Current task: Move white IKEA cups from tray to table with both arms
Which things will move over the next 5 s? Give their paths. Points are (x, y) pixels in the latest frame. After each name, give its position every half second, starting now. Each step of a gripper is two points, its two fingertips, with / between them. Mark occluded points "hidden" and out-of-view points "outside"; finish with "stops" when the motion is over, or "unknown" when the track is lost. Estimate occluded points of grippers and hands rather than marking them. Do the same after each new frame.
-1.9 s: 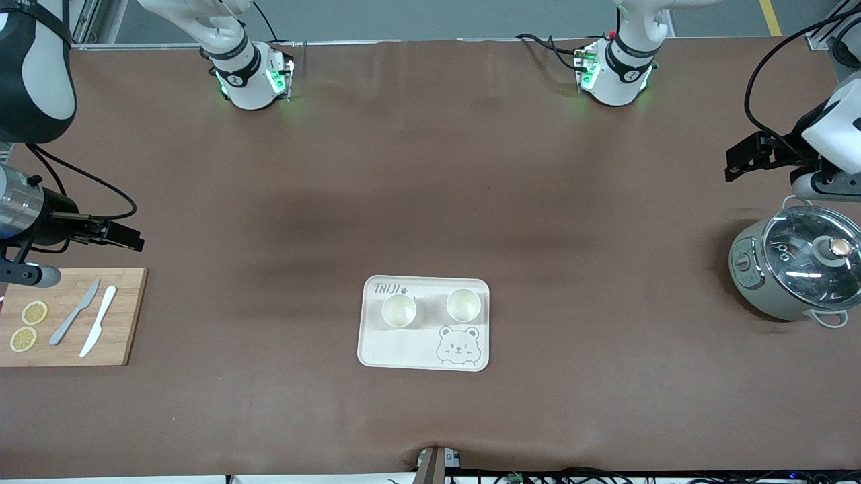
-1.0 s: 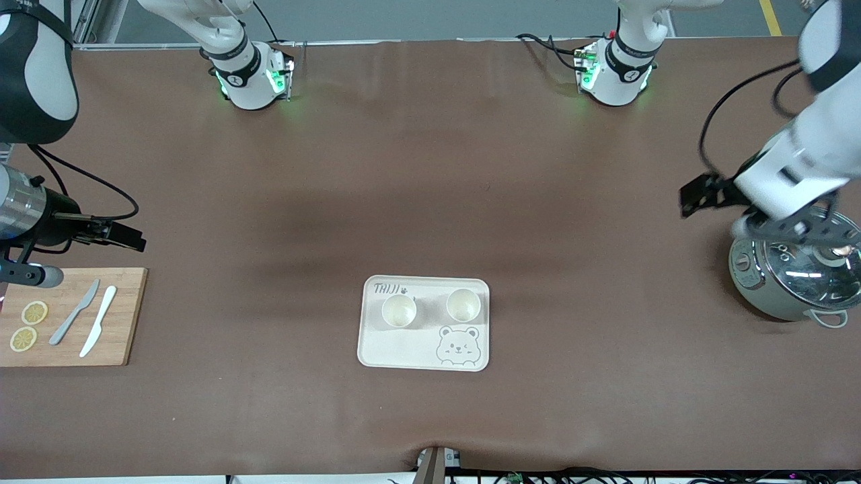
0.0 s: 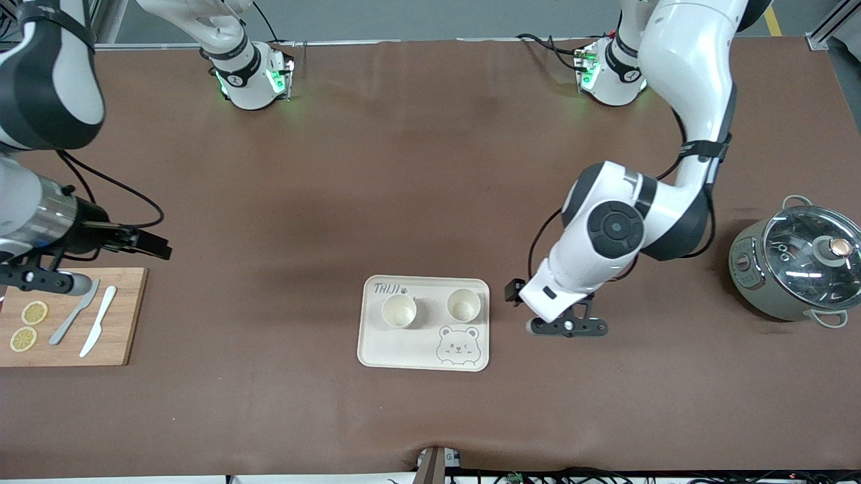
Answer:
white cup: (463, 305) (463, 305) (461, 305) (459, 305) (456, 305) (456, 309) (479, 296) (540, 259) (578, 235) (608, 226) (622, 229)
robot's left gripper: (516, 301)/(559, 303) (481, 309)/(521, 310) (462, 313)/(500, 314) (458, 312)/(496, 312) (461, 315)/(481, 314) (468, 313)/(469, 313) (482, 300)/(483, 300) (554, 261)/(555, 261) (601, 234)/(602, 234) (630, 227)/(631, 227) (635, 231)/(637, 231)
robot's right gripper: (123, 247)/(169, 254) (231, 267)/(274, 277) (302, 284)/(341, 295) (340, 288)/(378, 297) (353, 296)/(390, 304) (358, 300)/(394, 308) (364, 302)/(399, 309) (365, 303)/(400, 310) (368, 305)/(399, 311) (383, 310)/(387, 311) (385, 310)/(386, 311)

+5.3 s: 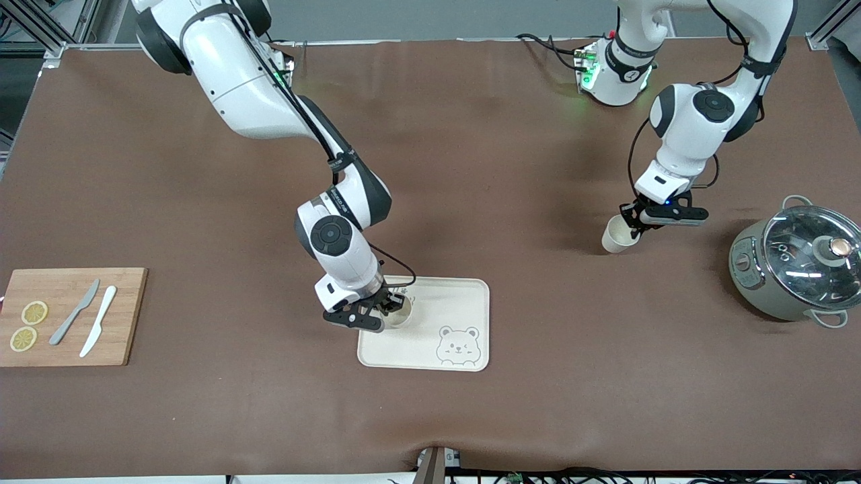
white cup: (397, 311) (367, 311) (324, 311) (286, 309) (248, 308) (215, 307) (220, 310) stops
robot's left gripper: (634, 236)/(635, 237) (635, 239)/(636, 239) (632, 242)/(633, 242) (616, 240)/(637, 242) (615, 240)/(650, 241) (620, 233)/(656, 233) (635, 222)/(674, 222) (665, 224)/(709, 224) (707, 216)/(758, 214) (724, 206)/(780, 209) (727, 191)/(786, 195)
robot's right gripper: (384, 312)/(386, 312) (369, 314)/(370, 314) (311, 312)/(312, 312) (252, 304)/(254, 304) (212, 308)/(213, 308) (204, 314)/(206, 313) (213, 318)/(215, 318) (215, 320)/(216, 319) (216, 320)/(218, 320) (216, 320)/(218, 320) (203, 323)/(228, 317)

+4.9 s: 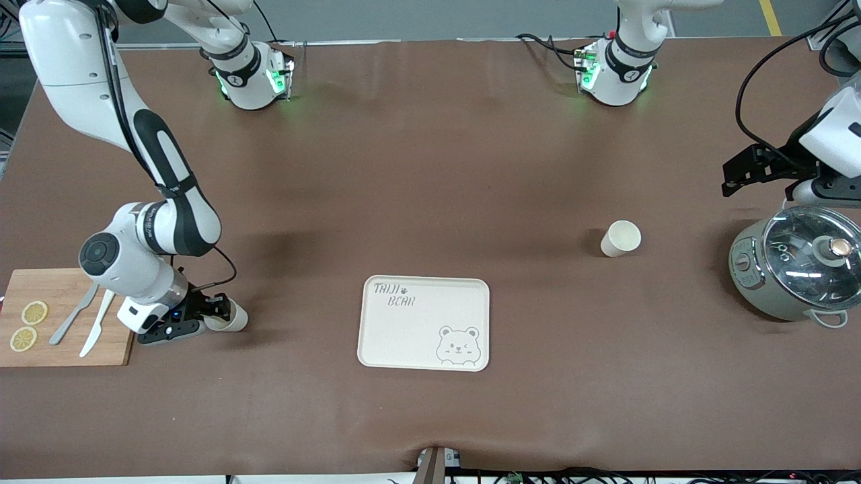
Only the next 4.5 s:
robot's left gripper: (726, 193)/(784, 196) (726, 184)/(786, 189) (720, 181)/(781, 186) (721, 182)/(780, 185) (724, 179)/(784, 183) (725, 171)/(785, 179) stops
robot's right gripper: (206, 323)/(226, 318) (196, 323)/(231, 315) (195, 324)/(231, 315) (170, 316)/(207, 307) (129, 296)/(171, 285) (81, 272)/(128, 263) (49, 235)/(100, 231) (26, 211)/(81, 210) stops

